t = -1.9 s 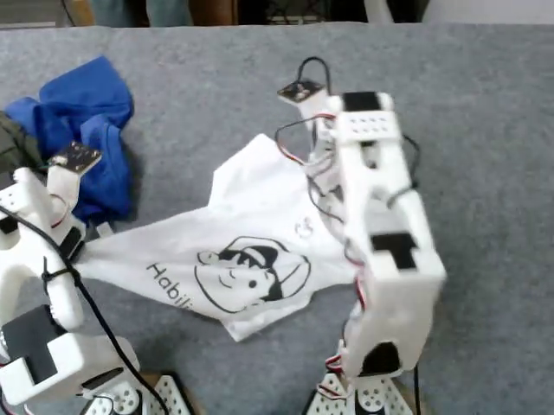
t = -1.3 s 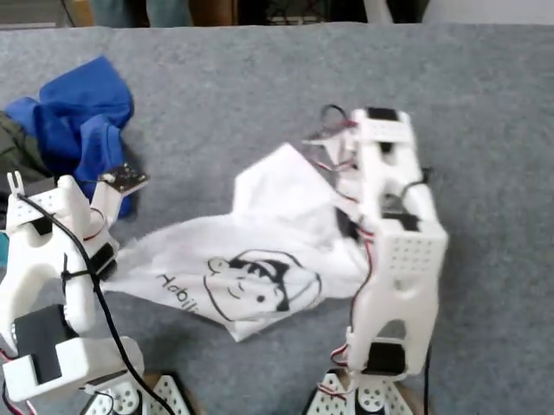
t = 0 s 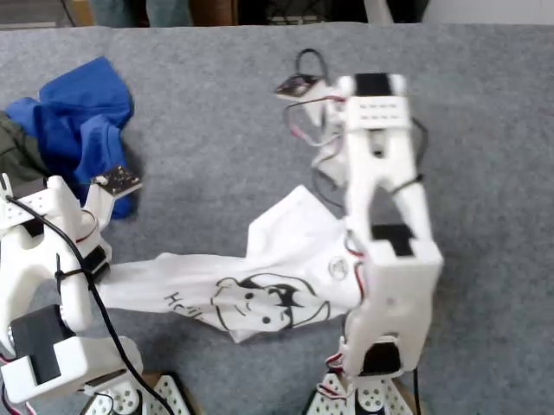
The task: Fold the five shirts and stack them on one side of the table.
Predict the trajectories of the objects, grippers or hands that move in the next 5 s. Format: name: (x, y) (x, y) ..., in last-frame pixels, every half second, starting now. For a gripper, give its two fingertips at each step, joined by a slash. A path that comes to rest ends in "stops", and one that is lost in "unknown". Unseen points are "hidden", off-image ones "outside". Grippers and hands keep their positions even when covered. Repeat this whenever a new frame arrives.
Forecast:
white printed T-shirt: (286, 272) (286, 272) (286, 272) (286, 272) (290, 255) (317, 192) (359, 150) (356, 185) (346, 200) (319, 169) (317, 180)
left gripper: (100, 278)/(96, 283) (100, 278)/(96, 283) (100, 278)/(96, 283) (101, 277)/(97, 282) (119, 238)/(114, 242) (145, 142)/(139, 144) (133, 87)/(127, 89) (124, 128)/(117, 129) (133, 133)/(126, 134) (181, 70)/(175, 70) (187, 99)/(181, 99)
right gripper: (334, 188)/(346, 169) (316, 194)/(325, 176) (310, 193)/(317, 182) (304, 192)/(309, 187) (332, 159)/(337, 154) (436, 75)/(443, 72) (544, 54)/(552, 53) (546, 57)/(552, 56) (521, 46)/(527, 46) (445, 23)/(452, 21) (434, 78)/(442, 76)

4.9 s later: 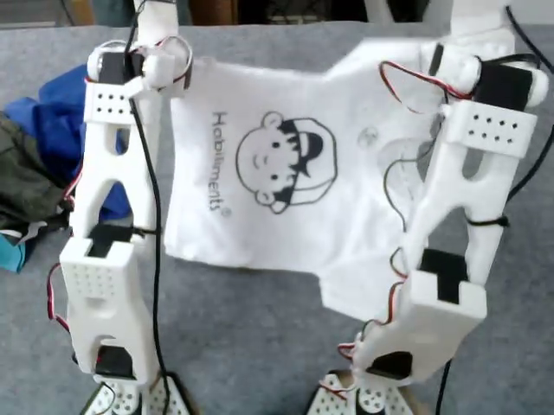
white printed T-shirt: (317, 173) (316, 200) (314, 224) (311, 230) stops
left gripper: (187, 76)/(181, 76) (186, 164)/(180, 163) (184, 239)/(178, 238) (178, 259)/(172, 258) (183, 264)/(177, 261) (185, 269)/(170, 265) (177, 257)/(148, 252) (152, 240)/(127, 238) (144, 243)/(127, 245) (165, 206)/(151, 208) (177, 178)/(164, 179)
right gripper: (435, 52)/(442, 50) (432, 149)/(439, 146) (430, 235)/(438, 232) (432, 268)/(440, 269) (431, 271)/(439, 271) (427, 273)/(439, 276) (430, 273)/(448, 278) (431, 265)/(451, 270) (407, 233)/(427, 233) (392, 192)/(413, 187) (400, 174)/(419, 169)

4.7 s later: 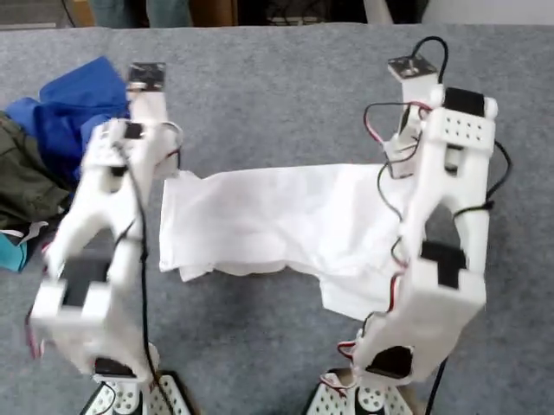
left gripper: (177, 177)/(164, 179) (177, 178)/(163, 179) (176, 178)/(162, 180) (175, 196)/(163, 197) (178, 278)/(171, 281) (174, 282)/(167, 285) (200, 283)/(193, 286) (202, 286)/(196, 288) (199, 290)/(193, 291) (188, 282)/(182, 284) (162, 265)/(156, 267)
right gripper: (392, 176)/(414, 169) (406, 173)/(423, 169) (419, 170)/(432, 168) (429, 171)/(438, 171) (420, 188)/(432, 186) (410, 206)/(420, 206) stops

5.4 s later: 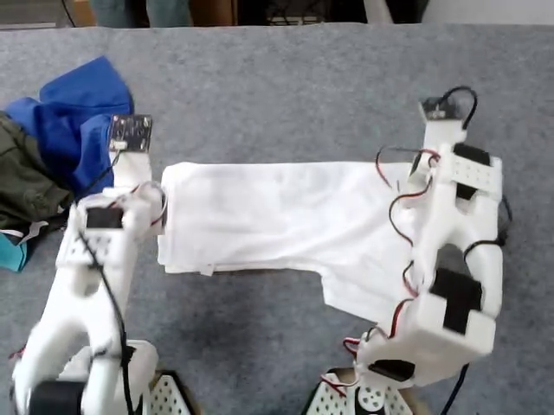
white printed T-shirt: (308, 228) (308, 228) (308, 228) (308, 228) (308, 228) (308, 230) (308, 230) (308, 229) (307, 225) (302, 224) (295, 214)
left gripper: (163, 232)/(155, 233) (179, 191)/(172, 194) (183, 192)/(177, 195) stops
right gripper: (414, 195)/(423, 195) (408, 232)/(423, 228) (398, 294)/(416, 279) (400, 294)/(416, 273) (377, 295)/(390, 272) (359, 323)/(374, 294) (359, 318)/(374, 294) (370, 323)/(381, 304) (368, 317)/(376, 311) (377, 290)/(384, 284) (379, 233)/(387, 228)

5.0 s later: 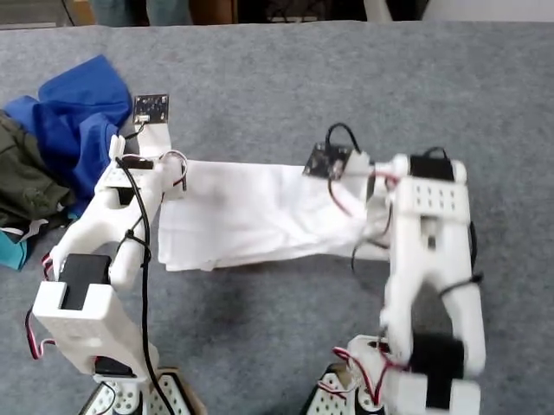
left gripper: (183, 192)/(177, 195) (183, 192)/(177, 195) (183, 192)/(177, 195) (183, 192)/(177, 195) (179, 191)/(173, 194) (169, 186)/(163, 189) (159, 182)/(152, 185) (172, 206)/(151, 209) (181, 223)/(153, 225) (175, 210)/(167, 212) (201, 184)/(194, 185)
right gripper: (379, 233)/(387, 228) (373, 214)/(382, 199) (392, 223)/(404, 198) (395, 244)/(409, 223) (403, 231)/(417, 221) (419, 212)/(433, 206) (435, 194)/(448, 192) (436, 196)/(450, 198) (439, 196)/(453, 201) (449, 192)/(462, 197) outside

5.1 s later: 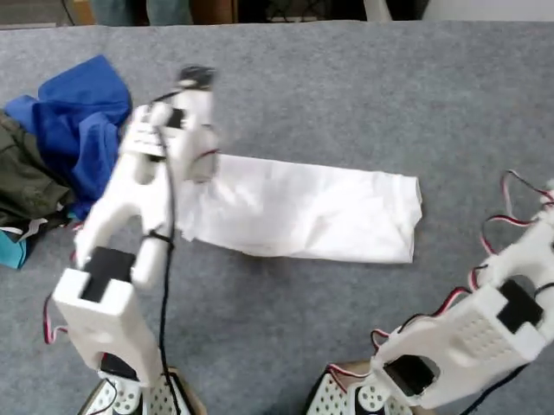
white printed T-shirt: (300, 210) (341, 213) (344, 212) (347, 211) (348, 211) (347, 210) (347, 210) (348, 211) stops
left gripper: (206, 179)/(199, 180) (340, 191)/(333, 190) (364, 185)/(354, 185) (387, 178)/(374, 180) (345, 184)/(333, 187) (259, 198)/(249, 201) (190, 209)/(183, 212) (190, 209)/(183, 212) (190, 209)/(183, 212) (214, 197)/(207, 200) (292, 175)/(285, 177)
right gripper: outside outside outside outside outside outside (356, 191)/(369, 181) (390, 239)/(403, 227) (395, 220)/(408, 212) (395, 239)/(407, 233) (422, 235)/(434, 227)

